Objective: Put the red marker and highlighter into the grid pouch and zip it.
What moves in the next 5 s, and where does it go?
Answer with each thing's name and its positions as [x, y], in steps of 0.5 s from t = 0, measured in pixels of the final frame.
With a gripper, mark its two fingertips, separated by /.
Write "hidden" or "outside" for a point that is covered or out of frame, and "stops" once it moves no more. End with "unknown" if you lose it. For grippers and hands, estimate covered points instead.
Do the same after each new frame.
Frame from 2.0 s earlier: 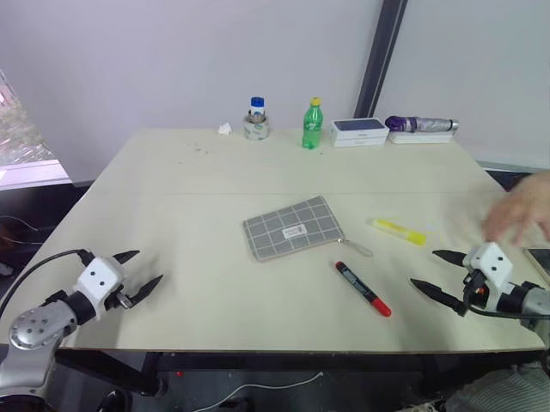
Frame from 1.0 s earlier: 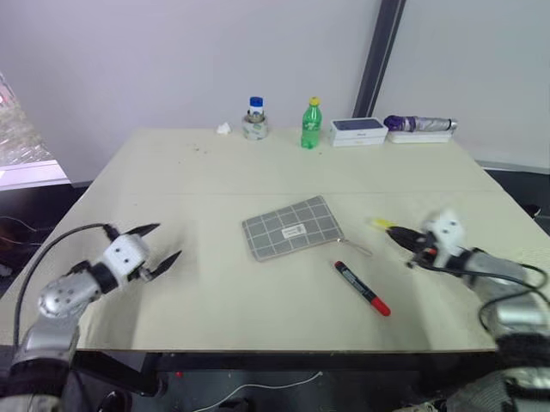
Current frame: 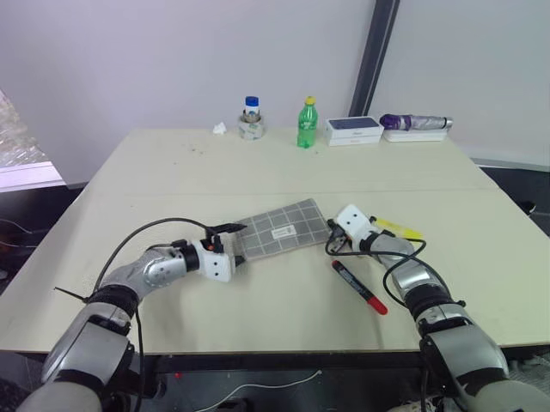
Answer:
grey grid pouch: [282, 229] [280, 227] [277, 227] [275, 224] [274, 220] [275, 220] [271, 219] [269, 218] [272, 218] [274, 219] [279, 219]
yellow highlighter: [396, 231] [396, 231] hidden hidden hidden [396, 231] [396, 231] [396, 230] [395, 228] [394, 226] [368, 229]
left gripper: [247, 226]/[249, 257] [255, 238]/[252, 245] [250, 240]/[247, 245] [250, 237]/[248, 243] [249, 234]/[248, 240] [251, 231]/[250, 238] [247, 230]/[246, 237] [244, 230]/[244, 236] [248, 231]/[247, 237] [249, 232]/[249, 238] [253, 231]/[254, 237]
right gripper: [329, 223]/[327, 227] [327, 221]/[326, 224] [339, 192]/[315, 215] [313, 208]/[297, 224] [287, 223]/[279, 232] [258, 237]/[255, 241] [284, 242]/[275, 259] [322, 232]/[304, 259] [363, 223]/[346, 244] [397, 215]/[383, 231] [373, 222]/[361, 236]

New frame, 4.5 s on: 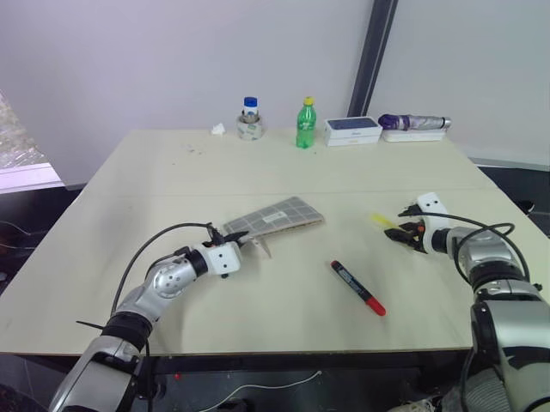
grey grid pouch: [274, 219] [279, 219] [283, 219] [290, 221] [290, 218] [290, 215] [290, 221] [288, 227] [290, 229] [288, 227] [283, 227]
yellow highlighter: [394, 226] [368, 229] [342, 232] [323, 230] [326, 241] [329, 239] [336, 242] [307, 243] [291, 238] hidden [296, 229]
left gripper: [249, 232]/[249, 238] [253, 231]/[254, 237] [257, 231]/[258, 236] [262, 230]/[263, 236] [260, 229]/[261, 234] [260, 227]/[261, 233] [260, 228]/[261, 234] [266, 240]/[264, 246] [265, 240]/[263, 246] [260, 233]/[259, 239] [252, 236]/[251, 242]
right gripper: [397, 215]/[383, 231] [373, 222]/[361, 236] [349, 229]/[338, 241] [330, 229]/[321, 239] [335, 239]/[325, 250] [337, 237]/[327, 249] [340, 239]/[332, 251] [308, 236]/[304, 250] [292, 234]/[288, 247] [294, 227]/[290, 265] [364, 254]/[343, 276]

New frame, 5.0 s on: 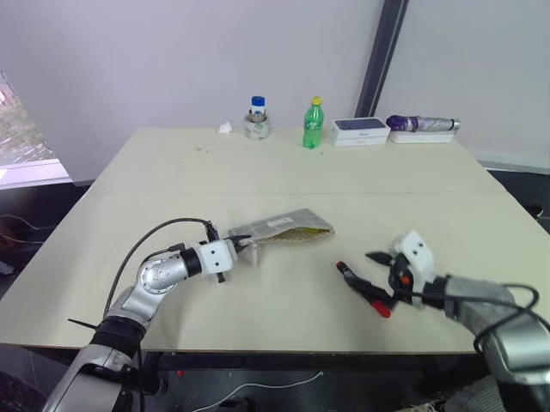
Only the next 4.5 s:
grey grid pouch: [283, 227] [288, 229] [293, 231] [305, 236] [307, 238] [294, 235] [303, 233] [302, 232] [295, 234] [293, 239]
red and black marker: [361, 288] [352, 277] [344, 266] [328, 251] [296, 243] [292, 241] [307, 239] hidden hidden hidden
left gripper: [252, 236]/[251, 242] [258, 236]/[256, 242] [263, 237]/[262, 243] [274, 243]/[273, 249] [276, 245]/[273, 251] [264, 245]/[261, 251] [275, 239]/[272, 245] [274, 235]/[271, 241] [259, 238]/[258, 249] [245, 239]/[247, 258]
right gripper: [364, 254]/[343, 276] [361, 259]/[346, 276] [358, 265]/[349, 276] [340, 254]/[333, 263] [303, 243]/[299, 250] [319, 221]/[308, 257] [299, 267]/[281, 288] [280, 254]/[271, 262] [319, 250]/[312, 256] [353, 251]/[345, 260]

